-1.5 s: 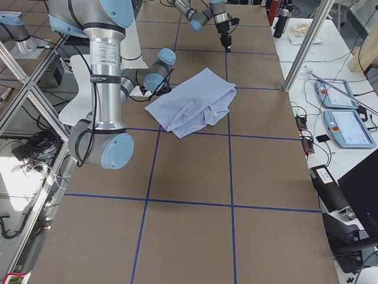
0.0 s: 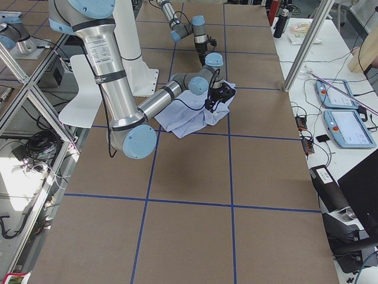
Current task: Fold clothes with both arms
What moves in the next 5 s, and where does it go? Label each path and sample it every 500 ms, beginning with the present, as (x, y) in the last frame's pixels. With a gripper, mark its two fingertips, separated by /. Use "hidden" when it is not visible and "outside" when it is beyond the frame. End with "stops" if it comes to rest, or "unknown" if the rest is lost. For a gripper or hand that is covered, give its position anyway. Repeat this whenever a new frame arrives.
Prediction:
light blue shirt: (194, 102) (199, 99) (205, 95) (213, 91) (219, 89) stops
robot's left gripper: (204, 69)/(205, 71) (206, 70)/(206, 70) (222, 63)/(222, 63) (248, 64)/(248, 64) (256, 62)/(256, 63) (247, 48)/(248, 50) (233, 34)/(234, 35) (231, 33)/(231, 34) stops
robot's right gripper: (223, 103)/(212, 112) (224, 105)/(212, 113) (224, 106)/(213, 115) (225, 104)/(213, 112) (225, 93)/(215, 103) (211, 83)/(204, 93) (194, 82)/(192, 91) (184, 86)/(187, 94) (182, 93)/(187, 100) (185, 101)/(190, 107) (184, 107)/(188, 114)

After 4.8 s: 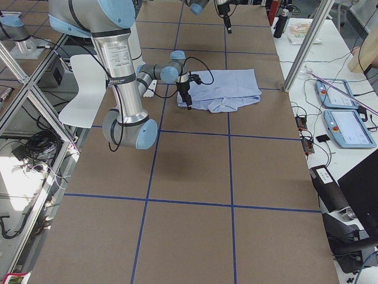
robot's left gripper: (230, 33)/(230, 34) (230, 33)/(230, 34) (229, 31)/(229, 32) (227, 28)/(228, 29) (227, 27)/(227, 28) (227, 26)/(227, 27) (226, 26)/(226, 26) (225, 23)/(225, 24) stops
robot's right gripper: (185, 104)/(189, 111) (183, 110)/(187, 117) (191, 98)/(195, 105) (199, 90)/(203, 96) (205, 87)/(209, 92) (206, 91)/(211, 97) (210, 102)/(216, 107) (212, 109)/(219, 114) (219, 98)/(225, 104) (229, 99)/(234, 105) (242, 109)/(248, 116)

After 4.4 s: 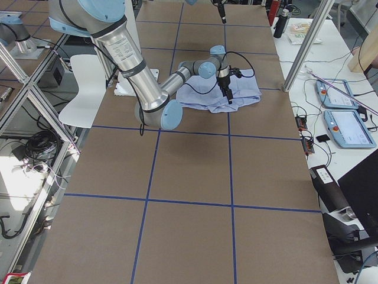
robot's right gripper: (226, 98)/(231, 104) (238, 106)/(244, 113) (247, 104)/(254, 112) (248, 89)/(254, 96) (244, 90)/(249, 98) (240, 99)/(245, 106) (241, 107)/(246, 115) (236, 104)/(238, 115) (223, 97)/(216, 108) (208, 93)/(197, 101) (197, 95)/(186, 102)

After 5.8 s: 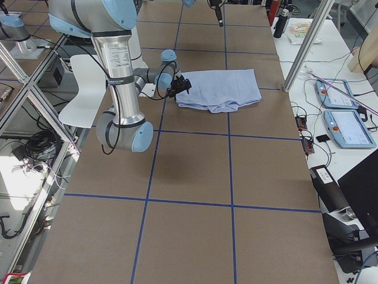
robot's left gripper: (222, 27)/(222, 27) (222, 26)/(222, 27) (222, 26)/(222, 26) (221, 25)/(222, 25) (217, 30)/(218, 30) (199, 48)/(201, 49) (183, 60)/(186, 61) (180, 63)/(183, 65) stops
robot's right gripper: (187, 94)/(176, 100) (185, 96)/(174, 102) (185, 99)/(175, 104) (184, 99)/(179, 102) (183, 97)/(182, 97) (176, 95)/(176, 95) (173, 94)/(173, 94) (174, 95)/(173, 95) (180, 95)/(171, 99) (179, 95)/(167, 101) (178, 97)/(166, 102)

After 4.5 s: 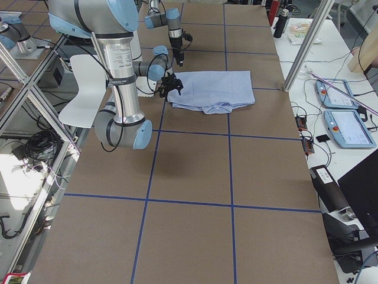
robot's right gripper: (179, 95)/(167, 101) (178, 97)/(166, 102) (183, 101)/(171, 106) (181, 101)/(169, 107) (179, 102)/(167, 107) (179, 103)/(168, 107) (178, 103)/(170, 107) (178, 103)/(171, 106) (175, 105)/(174, 105) stops

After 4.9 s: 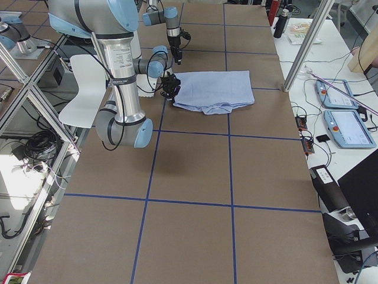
light blue shirt: (212, 91) (212, 91) (212, 91) (212, 91) (212, 91) (212, 90) (212, 89) (212, 89) (216, 89) (220, 88) (225, 88)
robot's left gripper: (177, 63)/(180, 65) (172, 69)/(174, 71) (169, 71)/(171, 73) (170, 72)/(172, 74) (170, 72)/(173, 75) (171, 74)/(173, 76) (173, 74)/(173, 74) (174, 64)/(174, 64) (192, 51)/(192, 51) (207, 49)/(207, 49) (225, 52)/(225, 52)
robot's right gripper: (174, 103)/(174, 103) (174, 102)/(174, 102) (174, 101)/(174, 101) (174, 101)/(174, 101) (174, 101)/(173, 101) (173, 101)/(173, 101) (173, 101)/(173, 101) (176, 94)/(176, 94) (191, 85)/(191, 85) (212, 84)/(212, 84) (233, 85)/(233, 85)

